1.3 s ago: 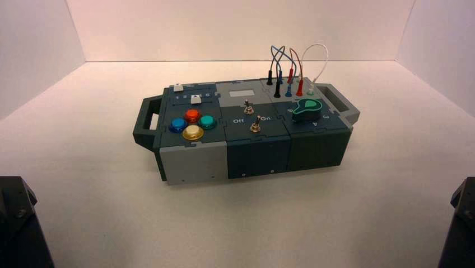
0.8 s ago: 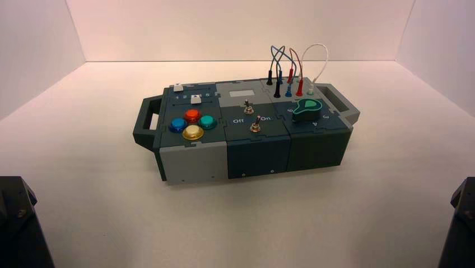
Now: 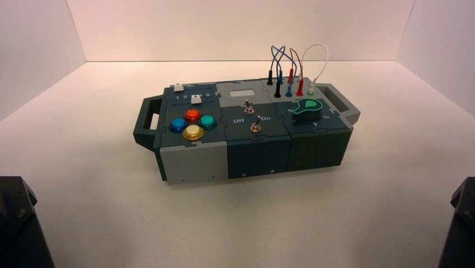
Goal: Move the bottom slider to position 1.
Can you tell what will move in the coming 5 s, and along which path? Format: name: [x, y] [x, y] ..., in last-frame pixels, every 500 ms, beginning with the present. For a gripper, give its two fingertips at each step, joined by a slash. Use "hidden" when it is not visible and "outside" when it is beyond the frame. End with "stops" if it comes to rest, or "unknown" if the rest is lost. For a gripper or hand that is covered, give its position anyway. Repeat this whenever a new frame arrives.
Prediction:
robot's left gripper: outside outside [159, 32]/[159, 32] [189, 59]/[189, 59] [210, 83]/[210, 83] [209, 97]/[210, 97] [214, 95]/[214, 95] [211, 93]/[211, 93] [207, 94]/[207, 94] [205, 97]/[205, 97] [200, 99]/[200, 99]
robot's right gripper: outside outside [315, 5]/[315, 5] [303, 14]/[303, 14] [299, 17]/[299, 17] [297, 18]/[298, 18] [297, 19]/[298, 19] [298, 18]/[298, 18] [298, 18]/[298, 18] [297, 18]/[297, 18] [291, 21]/[291, 21]

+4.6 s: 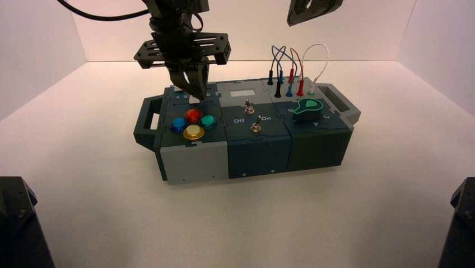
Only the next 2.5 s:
white slider knob: [194, 99] [187, 100] [181, 100] stops
robot's left gripper: [205, 98]/[205, 98] [199, 99]/[199, 99] [194, 100]/[195, 100] [193, 100]/[193, 100] [187, 101]/[188, 101] [175, 81]/[175, 81]
robot's right gripper: [297, 19]/[297, 19] [286, 21]/[286, 21] [281, 22]/[281, 22] [281, 22]/[281, 22] stops

